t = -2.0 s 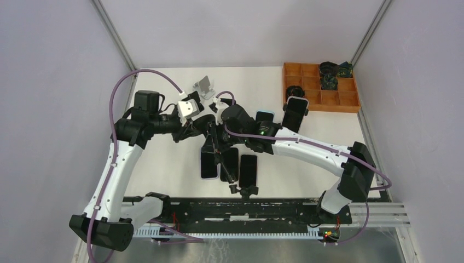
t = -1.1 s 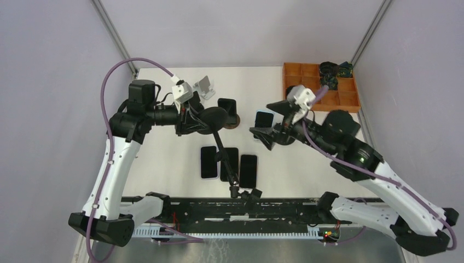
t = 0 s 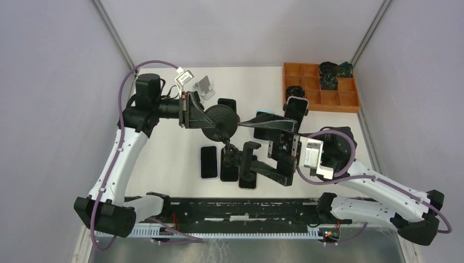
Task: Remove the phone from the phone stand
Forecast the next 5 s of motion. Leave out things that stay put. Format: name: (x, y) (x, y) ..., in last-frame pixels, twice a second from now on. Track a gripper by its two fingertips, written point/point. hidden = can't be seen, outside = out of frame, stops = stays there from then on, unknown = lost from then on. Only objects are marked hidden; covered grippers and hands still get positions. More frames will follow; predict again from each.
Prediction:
black pole stand with clamp: (231, 142) (229, 139) (227, 137) (225, 135) (228, 114) (243, 65) (281, 38) (282, 45) (276, 59) (274, 70) (271, 78)
robot's left gripper: (215, 124)/(216, 125) (216, 124)/(216, 124) (215, 123)/(215, 124) (215, 125)/(215, 125) (212, 116)/(215, 120) (189, 98)/(205, 107) (183, 96)/(201, 103) (188, 97)/(204, 103) (191, 98)/(206, 104) stops
robot's right gripper: (235, 162)/(238, 125) (227, 164)/(226, 134) (220, 160)/(217, 132) (214, 143)/(213, 137) (206, 117)/(207, 115) (231, 52)/(232, 51) (283, 19)/(284, 18) (276, 34)/(277, 33) (273, 52)/(274, 52) (269, 60)/(270, 59) (263, 70)/(277, 62)

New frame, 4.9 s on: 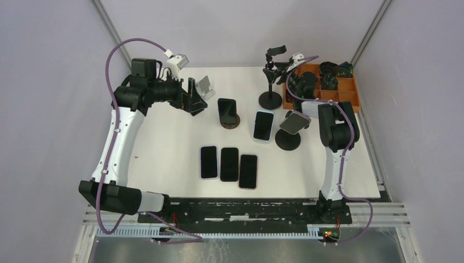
black phone with dark blue edge: (228, 111) (228, 111) (228, 111) (228, 111) (228, 111) (228, 111) (228, 111) (229, 109) (229, 105) (223, 112) (216, 122)
grey stand with round wooden base: (230, 118) (230, 118) (230, 118) (230, 118) (230, 118) (230, 118) (230, 118) (230, 116) (229, 114) (222, 122) (217, 134)
robot's left gripper: (192, 98)/(207, 104) (192, 98)/(207, 104) (192, 98)/(206, 104) (192, 97)/(206, 104) (199, 109)/(211, 114) (210, 114)/(219, 118) (221, 118)/(228, 121) (225, 117)/(229, 121) (227, 114)/(228, 115) (219, 124)/(220, 125) (212, 135)/(212, 136)
robot's right gripper: (263, 69)/(274, 63) (270, 68)/(285, 60) (278, 66)/(293, 58) (287, 48)/(303, 41) (268, 62)/(286, 54) (254, 96)/(271, 87) (253, 104)/(268, 93) (252, 108)/(266, 95) (251, 109)/(265, 96) (246, 121)/(256, 108) (232, 137)/(238, 124)

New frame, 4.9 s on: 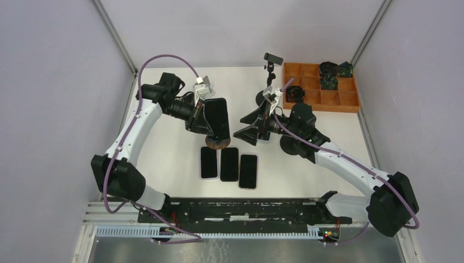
black phone with dark blue edge: (217, 120) (213, 130) (213, 135) (219, 134) (232, 127) (230, 136) (218, 131) (211, 131) (211, 124) (216, 124) (220, 124)
grey stand with round wooden base: (218, 131) (215, 143) (215, 148) (219, 147) (229, 140) (222, 151) (210, 148) (202, 148) (203, 142) stops
robot's left gripper: (213, 133)/(214, 134) (210, 144)/(211, 145) (211, 151)/(211, 152) (210, 138)/(211, 153) (203, 123)/(209, 147) (212, 127)/(212, 150) (209, 134)/(208, 155) (208, 140)/(206, 154) (208, 144)/(208, 144) (208, 147)/(208, 147) (207, 148)/(207, 148)
robot's right gripper: (234, 134)/(241, 121) (223, 148)/(224, 135) (215, 143)/(215, 138) (218, 138)/(218, 137) (232, 127)/(231, 126) (230, 142)/(229, 141) (217, 134)/(215, 133) (207, 136)/(206, 134) (210, 126)/(209, 125) (215, 126)/(213, 121) (214, 122)/(214, 118)

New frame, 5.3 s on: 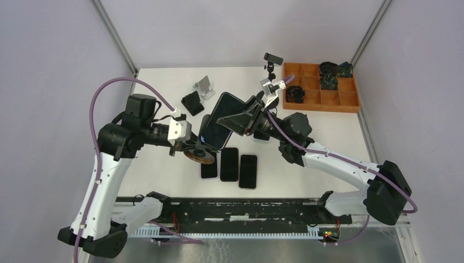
black phone with dark blue edge: (223, 121) (234, 105) (258, 153) (269, 171) stops
grey stand with round wooden base: (202, 141) (202, 140) (201, 137) (201, 137) (201, 137) (201, 138) (203, 140) (204, 142) (204, 145) (216, 147) (221, 148)
robot's left gripper: (207, 146)/(207, 146) (206, 145)/(206, 145) (203, 140)/(203, 140) (203, 139)/(203, 139) (203, 140)/(203, 140) (203, 140)/(203, 140) (205, 143)/(205, 143) (206, 146)/(206, 146) (207, 147)/(207, 148) (207, 144)/(203, 171) (214, 136)/(213, 153)
robot's right gripper: (218, 118)/(218, 114) (229, 94)/(229, 93) (251, 144)/(252, 144) (266, 167)/(268, 167) (262, 162)/(267, 161) (257, 153)/(274, 150) (237, 133)/(249, 119) (222, 144)/(221, 127) (213, 138)/(213, 138) (219, 140)/(219, 140) (220, 142)/(220, 142)

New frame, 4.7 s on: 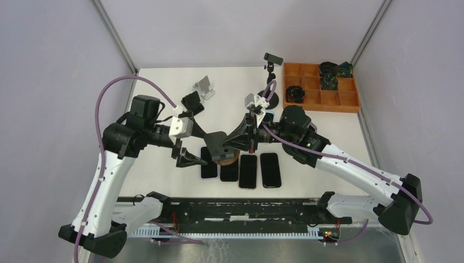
grey stand with round wooden base: (222, 148) (220, 145) (218, 137) (222, 121) (225, 112) (225, 110) (225, 110) hidden hidden hidden hidden
robot's left gripper: (211, 139)/(208, 162) (216, 138)/(216, 143) (217, 134)/(217, 134) (226, 113)/(226, 113) (228, 109)/(228, 109) (227, 99)/(229, 111) (218, 80)/(225, 97) (240, 123)/(247, 134) (249, 127)/(257, 134) (257, 129)/(261, 134) (260, 132)/(261, 133)
robot's right gripper: (221, 142)/(221, 142) (217, 142)/(217, 142) (230, 134)/(239, 116) (259, 128)/(276, 116) (266, 129)/(285, 118) (266, 136)/(283, 126) (265, 132)/(284, 123) (266, 126)/(286, 117) stops

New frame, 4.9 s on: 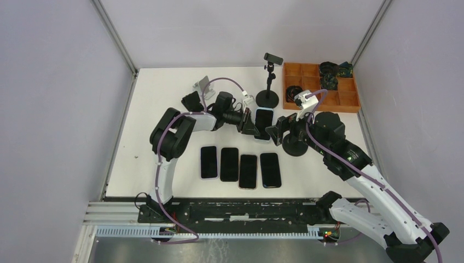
phone in light blue case: (263, 124) (262, 121) (253, 115) (244, 116) (242, 120) (241, 121) (236, 126) (229, 133) (223, 140) (214, 138) (210, 135)
white phone stand: (262, 132) (262, 130) (251, 125) (242, 129) (240, 133) (239, 134) (234, 140) (227, 148) (220, 156) (212, 154) (207, 150)
robot's left gripper: (259, 133)/(260, 134) (258, 132)/(259, 133) (249, 124)/(249, 125) (238, 130)/(238, 132) (237, 133)/(237, 135) (236, 134)/(236, 135) (227, 128)/(224, 144) (210, 121)/(208, 147) (207, 123)/(206, 150) (211, 129)/(209, 149) (211, 136)/(211, 140)
robot's right gripper: (267, 127)/(286, 118) (266, 127)/(285, 118) (257, 135)/(271, 127) (250, 137)/(257, 128) (248, 131)/(251, 124) (240, 131)/(240, 130) (244, 132)/(244, 130) (235, 146)/(234, 145) (222, 154)/(221, 152) (213, 152)/(211, 150) (209, 148)/(208, 146)

